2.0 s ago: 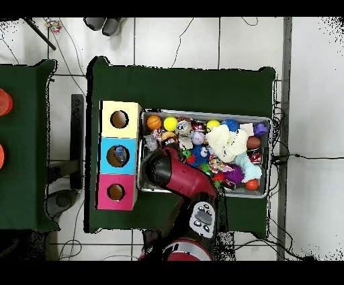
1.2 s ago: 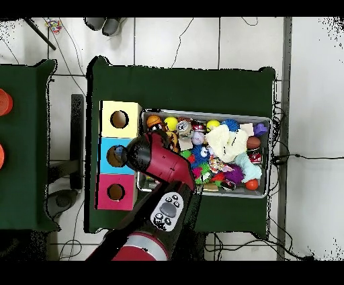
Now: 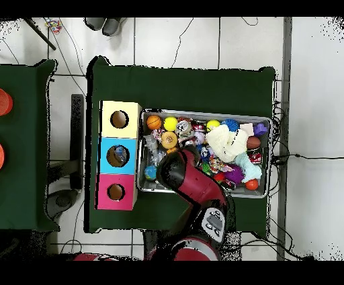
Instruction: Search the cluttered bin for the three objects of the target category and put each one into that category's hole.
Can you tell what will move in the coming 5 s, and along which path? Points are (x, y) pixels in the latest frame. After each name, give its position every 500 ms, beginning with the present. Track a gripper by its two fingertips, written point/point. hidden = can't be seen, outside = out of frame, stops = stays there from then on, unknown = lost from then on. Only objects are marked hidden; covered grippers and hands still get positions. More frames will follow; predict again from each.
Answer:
gripper: (200, 140)/(204, 149) (182, 146)/(187, 155) (170, 146)/(175, 155) (164, 142)/(169, 151) (158, 146)/(164, 154) (161, 143)/(166, 151) (162, 142)/(168, 149) (161, 142)/(168, 149) (156, 143)/(163, 151) (153, 141)/(160, 149) (162, 141)/(168, 148)

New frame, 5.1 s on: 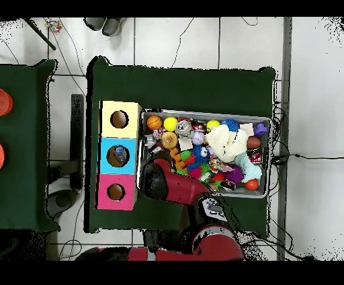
gripper: (163, 142)/(170, 149) (169, 142)/(175, 148) (168, 141)/(175, 147) (168, 140)/(175, 147) (168, 141)/(175, 146) (168, 141)/(176, 146) (168, 142)/(176, 147) (167, 145)/(173, 147) (167, 147)/(167, 147) (168, 150)/(168, 150) (181, 161)/(181, 161)

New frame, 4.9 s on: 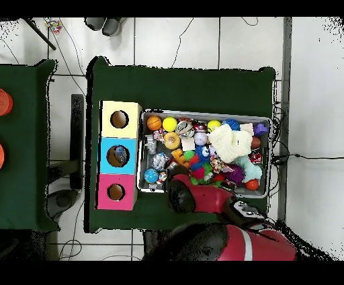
long orange building block: (183, 160) (186, 153) (189, 148) hidden hidden (199, 144) (203, 158) (203, 163) (196, 161) (191, 159) (190, 159)
green spiky ball: hidden hidden (184, 174) (184, 172) (184, 172) (183, 173) (182, 172) (182, 172) (177, 173) (174, 173) (174, 173)
multicolored pompom toy: (195, 164) (198, 157) (201, 152) hidden hidden (211, 150) stops
gripper: (179, 160)/(179, 160) (184, 162)/(185, 163) (181, 141)/(189, 146) (183, 132)/(191, 138) (183, 132)/(191, 138) (185, 137)/(193, 142) (190, 151)/(197, 156) (192, 162)/(199, 167) (185, 163)/(193, 168) (172, 166)/(181, 169) (170, 167)/(178, 171)

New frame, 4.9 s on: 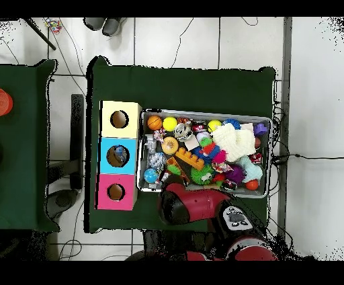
toy hamburger: (170, 145) (170, 145) (170, 145) (170, 145) (170, 145) hidden (170, 144) (169, 146) (167, 149) hidden (165, 159)
plain yellow ball: (170, 124) (170, 124) (170, 124) (170, 124) (170, 124) (170, 124) (171, 123) (171, 127) (171, 133) (173, 137) (173, 137)
green spiky ball: (174, 173) (173, 174) (175, 176) hidden hidden (181, 168) (180, 167) hidden hidden hidden hidden
gripper: (170, 167)/(179, 170) (169, 170)/(178, 174) (170, 171)/(179, 174) (172, 174)/(181, 178) (162, 165)/(171, 169) (158, 151)/(167, 155) (174, 127)/(183, 131) (172, 135)/(181, 137) (162, 141)/(172, 140) (163, 145)/(172, 144) (162, 151)/(171, 150)

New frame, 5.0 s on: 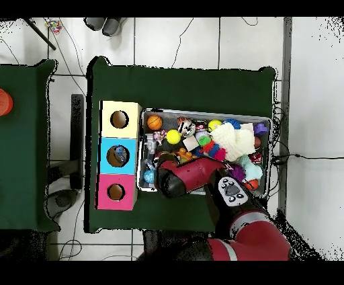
gripper: (161, 152)/(171, 151) (163, 158)/(173, 158) (156, 158)/(167, 158) (142, 167)/(153, 166) (144, 167)/(154, 166) (146, 167)/(156, 166) (155, 165)/(165, 165) (159, 162)/(169, 162) (147, 157)/(157, 156) (151, 158)/(151, 158) (152, 158)/(152, 158)

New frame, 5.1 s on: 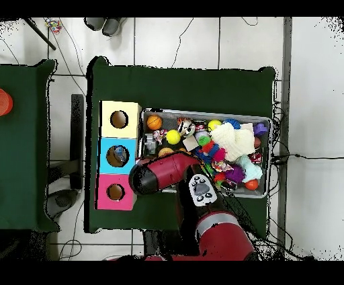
toy hamburger: (166, 156) (168, 153) (169, 152) (169, 152) (169, 152) (169, 152) (169, 152) (169, 152) (169, 152) (169, 152) (169, 149)
gripper: (152, 158)/(152, 158) (158, 156)/(158, 156) (172, 154)/(172, 154) (184, 149)/(184, 149) (176, 147)/(178, 148) (166, 150)/(177, 150) (166, 155)/(176, 155) (166, 159)/(176, 159) (164, 164)/(174, 163) (162, 165)/(172, 165) (171, 165)/(175, 164)

